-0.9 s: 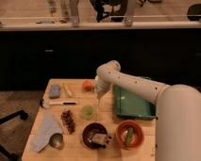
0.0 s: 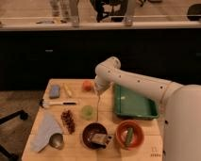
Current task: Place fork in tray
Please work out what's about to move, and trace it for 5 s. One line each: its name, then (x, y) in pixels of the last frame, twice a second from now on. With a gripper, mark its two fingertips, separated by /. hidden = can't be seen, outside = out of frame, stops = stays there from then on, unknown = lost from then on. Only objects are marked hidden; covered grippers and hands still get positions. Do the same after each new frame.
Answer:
metal fork: (98, 107) (100, 105) (103, 102) (105, 100) (107, 98) (110, 94) (112, 91) (118, 87) (121, 91) (121, 95) (121, 99)
robot's right gripper: (98, 94)/(99, 93) (100, 91)/(101, 91) (103, 89)/(104, 89) (108, 87)/(109, 87) (109, 87)/(110, 86) (108, 87)/(109, 87) (113, 80)/(114, 79) (120, 75)/(121, 75) (121, 78)/(122, 77) (122, 82)/(123, 82) (121, 87)/(122, 86)

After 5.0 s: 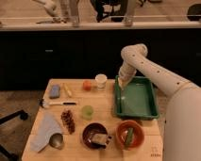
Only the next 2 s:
robot's right gripper: (121, 87)/(122, 86) (120, 91)/(121, 90) (118, 92)/(122, 90) (114, 94)/(126, 87) (113, 95)/(127, 87)

